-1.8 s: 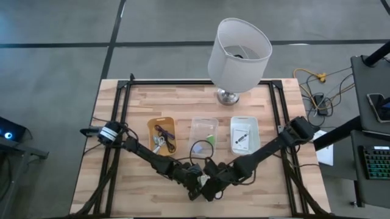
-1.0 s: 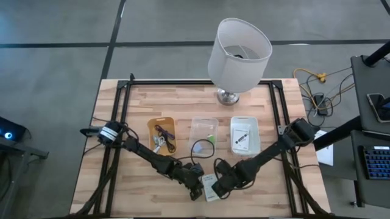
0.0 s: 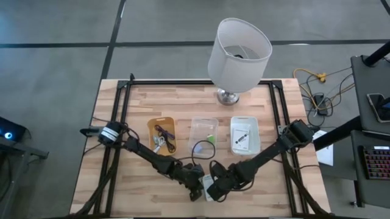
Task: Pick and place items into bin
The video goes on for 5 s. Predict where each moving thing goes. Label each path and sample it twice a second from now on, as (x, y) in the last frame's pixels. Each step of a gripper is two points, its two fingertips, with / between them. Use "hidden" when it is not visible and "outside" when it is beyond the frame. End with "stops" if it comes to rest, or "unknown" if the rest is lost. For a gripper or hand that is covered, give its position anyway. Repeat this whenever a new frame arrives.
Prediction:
white paper packet: (211, 187) (211, 187) (211, 187) (210, 188) (210, 188) (210, 188) (209, 188) (209, 188) (211, 181) (231, 160) (241, 148)
robot's left gripper: (204, 188)/(204, 188) (207, 186)/(207, 186) (204, 188)/(204, 188) (200, 190)/(200, 190) (203, 187)/(203, 187) (205, 186)/(205, 186) (202, 187)/(202, 187) (200, 188)/(200, 188) (203, 182)/(203, 182) (202, 174)/(203, 177) (203, 176)/(203, 178)
robot's right gripper: (217, 185)/(219, 183) (220, 186)/(223, 184) (221, 188)/(223, 186) (214, 190)/(218, 187) (214, 187)/(218, 183) (216, 188)/(220, 184) (216, 187)/(220, 183) (211, 189)/(215, 185) (210, 187)/(211, 186) (228, 168)/(229, 167) (251, 140)/(253, 139)

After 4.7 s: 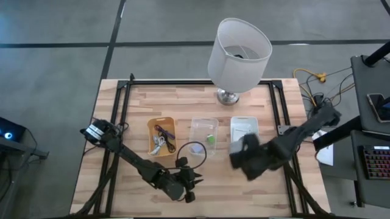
white paper packet: (239, 151) (241, 146) (243, 141) (244, 135) stops
robot's left gripper: (203, 176)/(203, 179) (204, 176)/(205, 178) (204, 177)/(205, 180) (204, 176)/(205, 178) (205, 173)/(206, 176) (205, 173)/(206, 176) (219, 165)/(219, 168) (191, 141)/(190, 144) (186, 127)/(185, 130) (154, 120)/(153, 123) (140, 122)/(139, 124)
robot's right gripper: (237, 156)/(239, 155) (249, 139)/(251, 139) (240, 136)/(242, 136) (242, 136)/(245, 136) (246, 137)/(251, 137) (258, 129)/(264, 127) (223, 142)/(226, 138) (239, 133)/(241, 129) (254, 122)/(254, 117) (275, 121)/(272, 115) (274, 124)/(272, 118)

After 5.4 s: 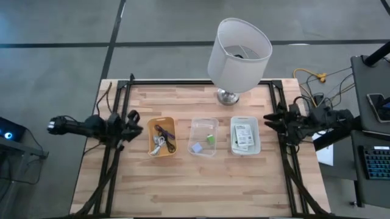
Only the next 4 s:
robot's left gripper: (145, 127)/(144, 129) (147, 128)/(146, 131) (149, 128)/(148, 130) (146, 125)/(145, 128) (143, 114)/(142, 116) (146, 115)/(146, 117) stops
robot's right gripper: (263, 122)/(262, 118) (262, 124)/(261, 119) (252, 130)/(251, 125) (249, 131)/(248, 126) (248, 131)/(248, 126) (249, 130)/(249, 125) (249, 140)/(247, 134) (247, 136)/(246, 130) (247, 136)/(246, 131)

